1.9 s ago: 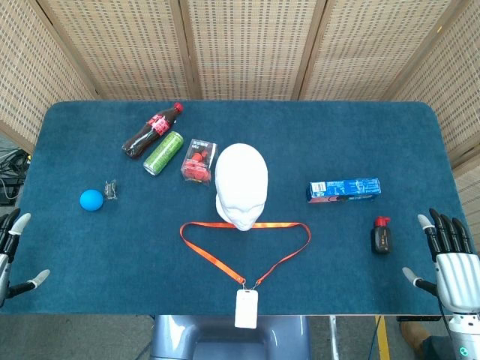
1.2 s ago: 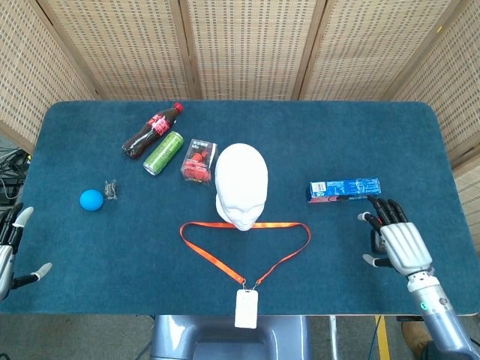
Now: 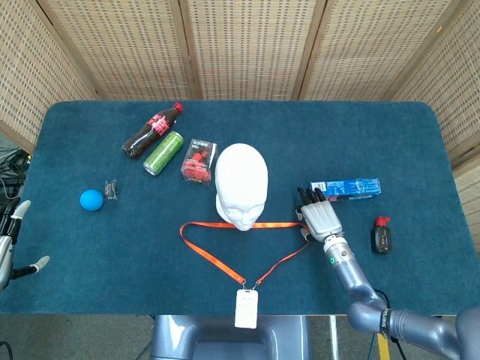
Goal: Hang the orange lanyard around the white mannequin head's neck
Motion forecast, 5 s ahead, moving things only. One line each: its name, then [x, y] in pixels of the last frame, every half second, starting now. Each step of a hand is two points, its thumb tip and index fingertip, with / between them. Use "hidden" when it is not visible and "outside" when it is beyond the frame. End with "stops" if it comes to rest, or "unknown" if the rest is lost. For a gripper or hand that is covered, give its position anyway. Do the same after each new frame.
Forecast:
orange lanyard with white badge: [245, 268] [245, 268] [245, 268] [245, 268] [245, 268] [245, 268] [245, 268] [245, 268] [246, 271] [246, 273] [245, 247]
left robot hand: [48, 258]/[29, 202] [47, 257]/[28, 202] [52, 255]/[34, 200] [88, 247]/[79, 196] [164, 232]/[172, 203] [195, 226]/[200, 210] [199, 226]/[202, 215] [199, 225]/[201, 220] [198, 228]/[200, 222] [194, 229]/[197, 224] [188, 207]/[190, 201]
right robot hand: [303, 230]/[300, 219] [300, 228]/[297, 218] [299, 227]/[296, 220] [298, 227]/[296, 222] [300, 228]/[298, 223] [301, 227]/[300, 222] [300, 227]/[299, 221] [301, 227]/[299, 222] [300, 232]/[298, 227] [297, 235]/[294, 230] [294, 213]/[292, 208]

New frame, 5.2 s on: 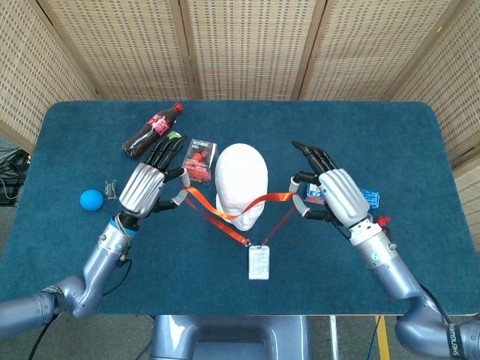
orange lanyard with white badge: [245, 229] [246, 193] [246, 185] [247, 197] [245, 197] [245, 197] [245, 197] [245, 198] [245, 203] [244, 215] [243, 230]
left robot hand: [185, 191]/[187, 185] [182, 166]/[182, 160] [181, 154]/[180, 139] [183, 163]/[176, 107] [150, 173]/[139, 114] [86, 217]/[70, 160] [60, 254]/[44, 196] [62, 250]/[47, 193] [63, 250]/[49, 194] stops
right robot hand: [294, 197]/[292, 192] [303, 162]/[302, 156] [308, 142]/[310, 129] [307, 150]/[323, 100] [332, 157]/[347, 101] [361, 204]/[369, 152] [329, 242]/[317, 210] [296, 248]/[285, 220] [289, 250]/[279, 225] [289, 268]/[275, 245] [285, 287]/[268, 267]

